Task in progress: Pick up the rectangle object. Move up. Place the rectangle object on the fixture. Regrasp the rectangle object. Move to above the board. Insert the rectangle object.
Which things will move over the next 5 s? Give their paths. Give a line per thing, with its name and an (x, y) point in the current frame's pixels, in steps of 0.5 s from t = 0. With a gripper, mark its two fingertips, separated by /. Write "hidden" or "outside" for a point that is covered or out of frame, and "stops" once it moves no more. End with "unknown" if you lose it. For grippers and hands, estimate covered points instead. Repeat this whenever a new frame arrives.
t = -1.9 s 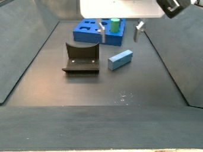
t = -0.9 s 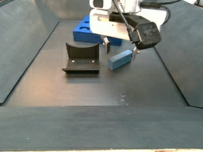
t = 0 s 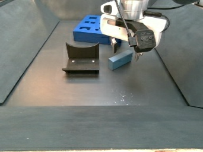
light blue rectangular block: (120, 60) (120, 60) (122, 61) (124, 62) (124, 61) (125, 61) (124, 61) (125, 54) (127, 42) (129, 28) (130, 16)
gripper: (115, 53)/(135, 59) (114, 57)/(134, 64) (116, 62)/(135, 69) (122, 62)/(130, 65) (121, 61)/(130, 64) (122, 61)/(130, 64) (121, 61)/(130, 64) (122, 54)/(131, 57) (123, 45)/(133, 48) (125, 30)/(136, 33) (128, 16)/(140, 18)

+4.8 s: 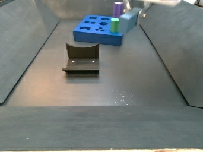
light blue rectangular block: (130, 20) (128, 17) (115, 22) (100, 26) (88, 22) (80, 14) (80, 15) (80, 15) (81, 20) (82, 37) (82, 50)
gripper: (127, 20)/(138, 23) (122, 19)/(134, 22) (108, 25)/(120, 26) (94, 29)/(107, 30) (81, 18)/(93, 20) (74, 15)/(86, 17) (75, 14)/(87, 15) (75, 13)/(88, 14) (76, 15)/(88, 16) (77, 36)/(88, 36) (77, 49)/(87, 48)

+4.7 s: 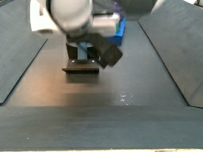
light blue rectangular block: (82, 44) (82, 53) stops
gripper: (77, 43)/(87, 42) (77, 49)/(87, 48) (69, 44)/(92, 44) (66, 29)/(91, 28) (65, 14)/(91, 13) (67, 3)/(93, 2) (67, 5)/(93, 2) (67, 6)/(93, 3) stops

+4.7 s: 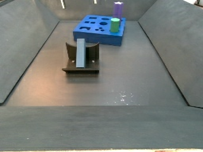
light blue rectangular block: (81, 53) (81, 53) (81, 53) (81, 53) (81, 53) (81, 53) (81, 53) (81, 53) (83, 53) (82, 40) (80, 23)
gripper: (66, 8)/(93, 4) (66, 7)/(93, 4) (66, 6)/(94, 4) (66, 5)/(94, 3) (66, 4)/(95, 2) (68, 12)/(96, 10) (71, 33)/(96, 31) (72, 47)/(96, 45) (79, 54)/(90, 53) (77, 43)/(88, 42) (75, 21)/(87, 22)

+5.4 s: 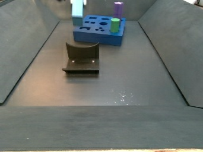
light blue rectangular block: (78, 7) hidden hidden hidden hidden (112, 0) (113, 0) (113, 0) (113, 0) (113, 0) (108, 1)
gripper: (73, 3)/(86, 4) outside outside outside outside outside outside outside outside outside outside

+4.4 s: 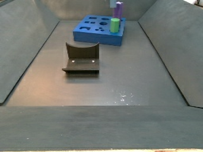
light blue rectangular block: (114, 0) (109, 1) (105, 2) (101, 3) (99, 5) (99, 2) (98, 0) (98, 0) (98, 2) (97, 4) (94, 5)
gripper: outside outside outside (96, 2)/(103, 2) (97, 3)/(104, 4) outside/(103, 1) outside outside outside/(100, 1) (98, 3)/(98, 5) (96, 4)/(96, 6)

